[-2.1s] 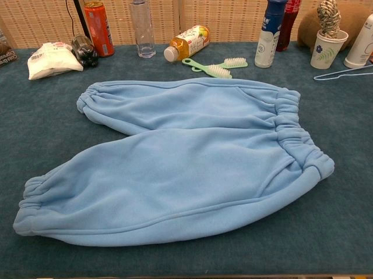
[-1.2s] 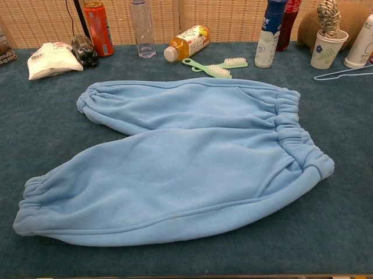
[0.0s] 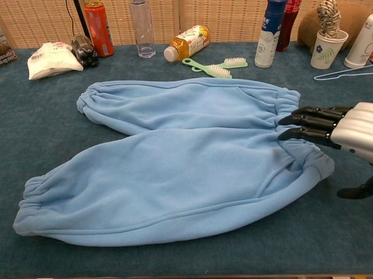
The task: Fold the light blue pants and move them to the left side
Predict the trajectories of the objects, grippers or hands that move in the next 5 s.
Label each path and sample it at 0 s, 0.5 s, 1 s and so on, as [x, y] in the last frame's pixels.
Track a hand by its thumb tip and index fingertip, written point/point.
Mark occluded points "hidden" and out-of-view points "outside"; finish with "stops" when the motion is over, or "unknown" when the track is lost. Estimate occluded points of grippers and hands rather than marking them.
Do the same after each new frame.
light blue pants: [175, 160] [174, 159] [174, 157] [175, 155] [177, 152] [179, 152] [179, 152] [180, 148] [179, 138] [178, 122] [180, 111]
left robot hand: outside outside outside outside [6, 242]/[71, 160] [32, 237]/[94, 162] [54, 235]/[114, 160] [63, 211]/[71, 192] [50, 183]/[44, 171] [45, 131]/[30, 119] [57, 100]/[43, 90]
right robot hand: [339, 194]/[279, 138] [315, 181]/[282, 152] [303, 160]/[290, 152] [306, 153]/[293, 145] [309, 148]/[296, 138] [311, 147]/[298, 137] [309, 147]/[297, 137] [310, 147]/[297, 137] [309, 141]/[296, 129] [300, 116]/[289, 99] [291, 94]/[283, 78]

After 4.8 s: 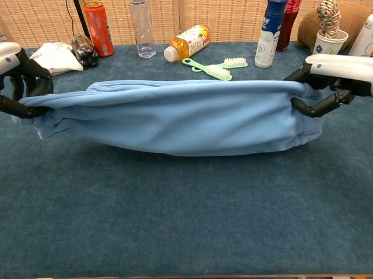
light blue pants: [178, 116] [183, 103] [185, 99] [187, 98] [187, 102] [188, 105] [188, 105] [188, 105] [187, 105] [187, 106] [197, 104]
left robot hand: [49, 109]/[34, 100] [68, 86]/[56, 76] [80, 81]/[71, 71] [91, 76]/[86, 59] [90, 68]/[91, 20] [79, 60]/[73, 0] outside outside outside outside outside
right robot hand: [293, 101]/[284, 85] [287, 84]/[281, 67] [280, 81]/[276, 64] [277, 80]/[272, 59] [284, 80]/[270, 37] [308, 76]/[287, 13] [325, 106]/[288, 41] [301, 122]/[261, 64] [288, 123]/[257, 78] [278, 118]/[257, 87] [288, 107]/[273, 83]

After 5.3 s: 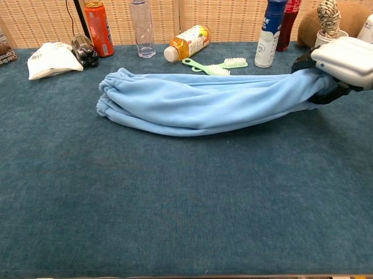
light blue pants: [213, 101] [238, 98] [217, 98] [197, 98] [186, 97] [179, 95] [178, 95] [178, 95] [178, 95] [178, 96] [176, 97]
left robot hand: outside outside outside outside outside outside outside [11, 77]/[20, 0] [78, 87]/[129, 21] [111, 99]/[167, 47] [114, 108]/[159, 57]
right robot hand: [309, 99]/[293, 74] [340, 85]/[319, 59] [292, 63]/[264, 36] [232, 60]/[201, 36] [195, 70]/[163, 28] [177, 73]/[143, 5] [239, 55]/[218, 0] outside outside outside outside

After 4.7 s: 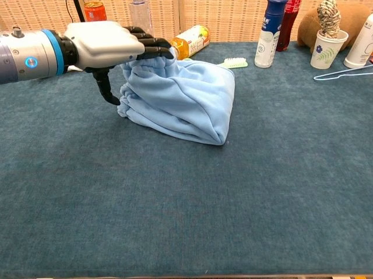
light blue pants: [178, 97] [174, 96] [177, 99] [178, 100] [180, 100] [180, 99] [163, 89] [101, 69] [33, 63] [18, 74] [9, 82]
left robot hand: [119, 103]/[172, 58] [110, 110]/[150, 57] [126, 117]/[163, 65] [133, 120]/[168, 68] [137, 117]/[171, 69] [137, 110]/[167, 73] [120, 91]/[147, 59] [57, 63]/[81, 28] [0, 51]/[7, 16] outside outside

